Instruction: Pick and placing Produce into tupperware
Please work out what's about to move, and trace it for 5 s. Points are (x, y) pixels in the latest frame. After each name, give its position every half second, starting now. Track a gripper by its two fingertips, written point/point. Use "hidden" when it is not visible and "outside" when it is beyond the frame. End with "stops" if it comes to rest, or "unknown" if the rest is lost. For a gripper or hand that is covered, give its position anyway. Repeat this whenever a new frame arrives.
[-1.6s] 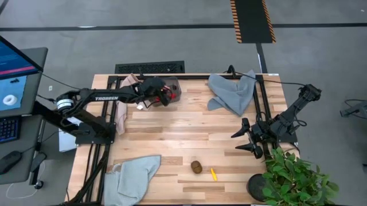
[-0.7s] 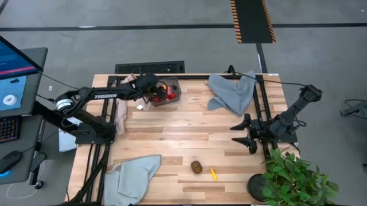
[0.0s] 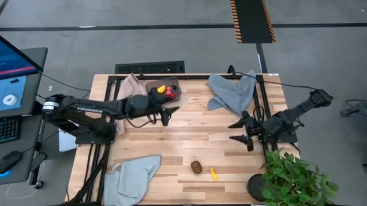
robot's left gripper: (175, 98)/(179, 106) (173, 118)/(176, 127) (171, 131)/(173, 141) (170, 136)/(171, 146) stops
robot's right gripper: (229, 138)/(228, 128) (222, 133)/(223, 123) (215, 138)/(218, 128) (210, 157)/(215, 148) (208, 178)/(214, 169) (210, 179)/(217, 170) (212, 173)/(219, 164) (211, 178)/(218, 170) (211, 179)/(218, 171) (211, 181)/(218, 173) (212, 180)/(217, 174)

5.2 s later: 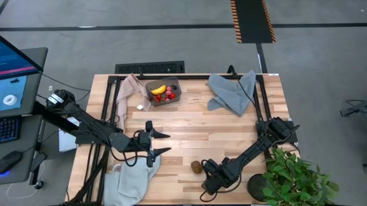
small yellow baby corn: hidden hidden hidden hidden hidden (172, 81) (169, 86) (165, 91) (163, 94) stops
robot's left gripper: (170, 137)/(171, 148) (170, 137)/(171, 148) (170, 137)/(171, 148) (168, 140)/(168, 151) (153, 137)/(156, 148) stops
robot's right gripper: (212, 180)/(217, 174) (213, 176)/(215, 175) (209, 164)/(210, 163) (200, 146)/(201, 145) (189, 121)/(190, 120) (176, 87)/(176, 86) (166, 83)/(167, 82) (166, 87)/(167, 87) (162, 88)/(167, 86) (172, 95)/(177, 90) (191, 131)/(196, 122)

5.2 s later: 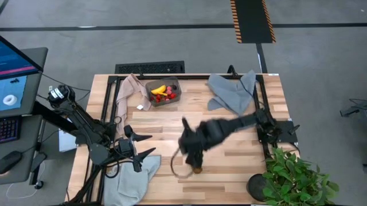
robot's right gripper: (194, 150)/(198, 140) (197, 171)/(199, 161) (192, 174)/(194, 163) (192, 179)/(193, 168) (194, 173)/(194, 162) (191, 192)/(189, 181) (193, 184)/(191, 169) (189, 172)/(193, 158) (193, 168)/(199, 155) (194, 171)/(200, 158) (193, 177)/(199, 162)

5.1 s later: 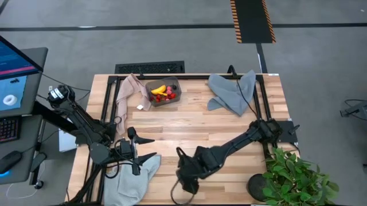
robot's right gripper: (191, 179)/(196, 164) (192, 173)/(197, 159) (194, 182)/(200, 167) (193, 180)/(198, 166) (196, 174)/(202, 161) (195, 172)/(200, 160) (192, 173)/(198, 160) (196, 175)/(200, 163) (195, 174)/(199, 165) (189, 166)/(192, 157) (177, 142)/(181, 134)

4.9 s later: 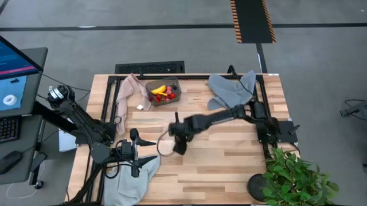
robot's left gripper: (156, 144)/(157, 156) (156, 144)/(157, 156) (156, 144)/(157, 155) (156, 143)/(157, 154) (156, 143)/(157, 154) (156, 143)/(157, 154) (156, 141)/(157, 152) (156, 141)/(157, 152) (155, 140)/(157, 151) (157, 134)/(160, 145) (163, 134)/(163, 145)
robot's right gripper: (180, 148)/(184, 139) (167, 116)/(171, 110) (164, 87)/(169, 83) (165, 88)/(170, 85) (162, 89)/(170, 85) (154, 90)/(158, 84) (182, 74)/(185, 63) (221, 108)/(219, 90) (238, 134)/(238, 114) (234, 148)/(229, 132) (230, 139)/(227, 126)

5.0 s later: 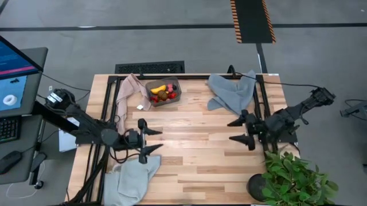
robot's left gripper: (163, 134)/(163, 145) (163, 129)/(163, 139) (155, 121)/(156, 131) (155, 114)/(157, 123) (150, 113)/(152, 121) (143, 109)/(145, 117) (141, 110)/(142, 119) (140, 107)/(143, 115) stops
robot's right gripper: (230, 139)/(227, 126) (229, 147)/(223, 133) (228, 146)/(223, 132) (228, 137)/(224, 123) (236, 138)/(230, 124) (235, 136)/(229, 123) (234, 133)/(229, 120) (232, 125)/(229, 112) (231, 125)/(228, 113) (229, 132)/(226, 119) (231, 130)/(230, 116)

